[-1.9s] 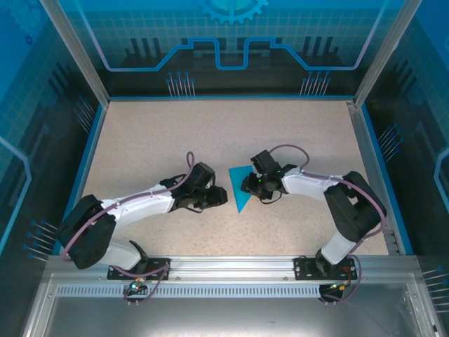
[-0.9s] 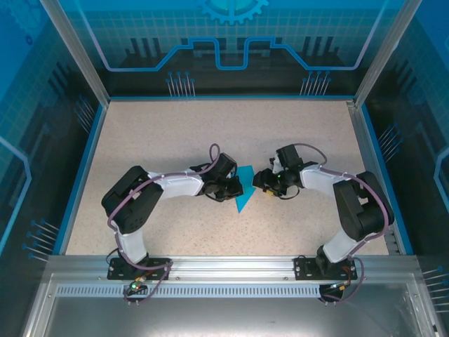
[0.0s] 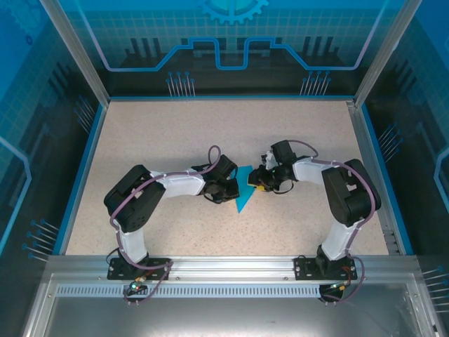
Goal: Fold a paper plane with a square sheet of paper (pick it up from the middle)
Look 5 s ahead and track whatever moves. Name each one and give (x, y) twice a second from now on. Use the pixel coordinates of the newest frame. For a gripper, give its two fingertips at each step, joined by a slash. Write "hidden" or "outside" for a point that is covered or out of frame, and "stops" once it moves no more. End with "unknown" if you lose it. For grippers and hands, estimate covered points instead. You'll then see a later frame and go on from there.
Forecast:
blue folded paper: (243, 185) (242, 182) (243, 173) (243, 159) (243, 180) (243, 182) (242, 183) (242, 185) stops
robot's left gripper: (232, 193)/(233, 193) (223, 187)/(230, 188) (200, 170)/(214, 174) (194, 163)/(211, 170) (202, 168)/(221, 182) (221, 176)/(231, 189) (225, 180)/(231, 192) (229, 186)/(231, 191) (231, 189)/(232, 191) stops
robot's right gripper: (249, 181)/(255, 184) (251, 181)/(251, 181) (244, 165)/(244, 165) (246, 153)/(246, 153) (246, 170)/(246, 170) (244, 177)/(244, 177) (242, 179)/(242, 179) (240, 180)/(241, 181) (241, 164)/(252, 177) (242, 180)/(252, 188) (241, 183)/(249, 188)

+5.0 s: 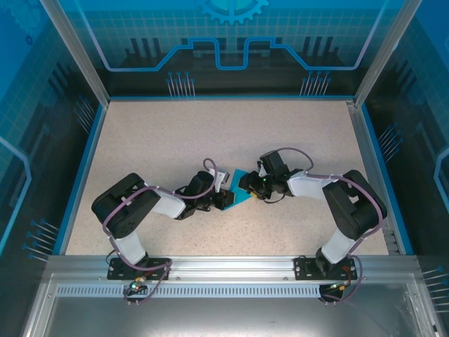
robot's left gripper: (231, 191)/(232, 193) (231, 192)/(235, 195) (230, 193)/(234, 196) (222, 183)/(229, 187) (230, 193)/(232, 194) (233, 190)/(234, 191) (230, 185)/(231, 185) (232, 188)/(233, 188) (233, 191)/(233, 191) stops

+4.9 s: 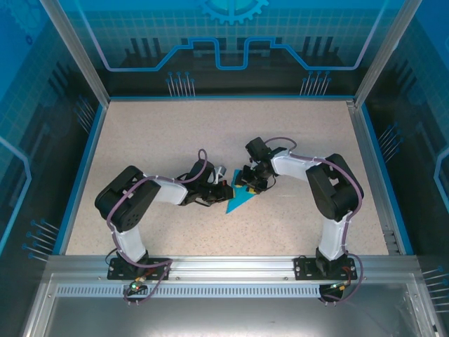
robot's right gripper: (239, 184)/(248, 189) (240, 185)/(248, 189) (241, 186)/(248, 190) (240, 184)/(248, 188) (239, 181)/(241, 182) (236, 188)/(238, 189) (237, 188)/(239, 189) (245, 175)/(247, 175) (236, 187)/(238, 187) (247, 176)/(249, 177) (260, 158)/(261, 159)

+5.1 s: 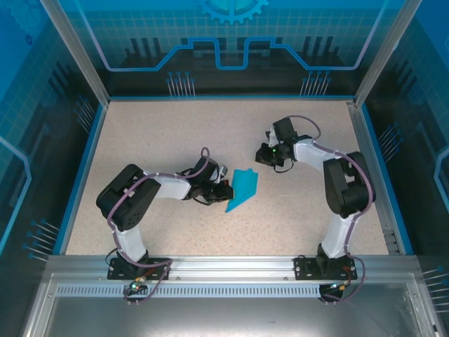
robot's left gripper: (231, 195)/(231, 195) (231, 195)/(231, 195) (229, 195)/(229, 195) (230, 188)/(232, 189) (233, 198)/(235, 199) (233, 200)/(235, 201) (229, 201)/(231, 202) (229, 202)/(230, 203) (228, 200)/(231, 201) (226, 205)/(229, 206) (224, 204)/(227, 206)
robot's right gripper: (258, 158)/(260, 158) (237, 184)/(238, 185) (237, 188)/(238, 188) stops

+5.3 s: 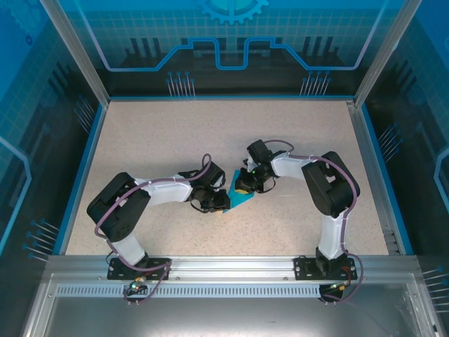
robot's left gripper: (222, 205)/(225, 206) (221, 205)/(225, 207) (215, 210)/(218, 212) (226, 198)/(228, 199) (231, 198)/(232, 199) (228, 201)/(229, 202) (225, 206)/(226, 206) (220, 212)/(221, 212) (225, 204)/(226, 204) stops

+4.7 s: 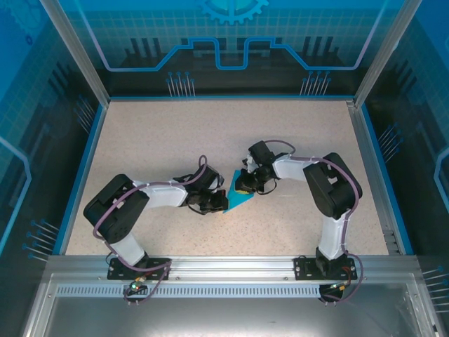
blue folded paper: (241, 188) (241, 188) (241, 188) (241, 188) (241, 188) (240, 188) (240, 188) (240, 188) (239, 188) (238, 183) (236, 177)
robot's left gripper: (224, 205)/(225, 205) (224, 205)/(225, 205) (226, 200)/(227, 201) (226, 203)/(226, 203) (225, 203)/(225, 203) (225, 203)/(225, 203) (222, 201)/(228, 203) (202, 178)/(221, 183) (193, 178)/(216, 182) (194, 181)/(216, 183) (203, 181)/(221, 180)
robot's right gripper: (236, 188)/(238, 188) (231, 193)/(232, 193) (231, 193)/(232, 193) (230, 192)/(232, 193) (231, 195)/(232, 196) (242, 178)/(243, 178) (259, 155)/(266, 158) (242, 177)/(253, 183) (237, 180)/(245, 185) (233, 176)/(237, 179) (232, 168)/(233, 168)

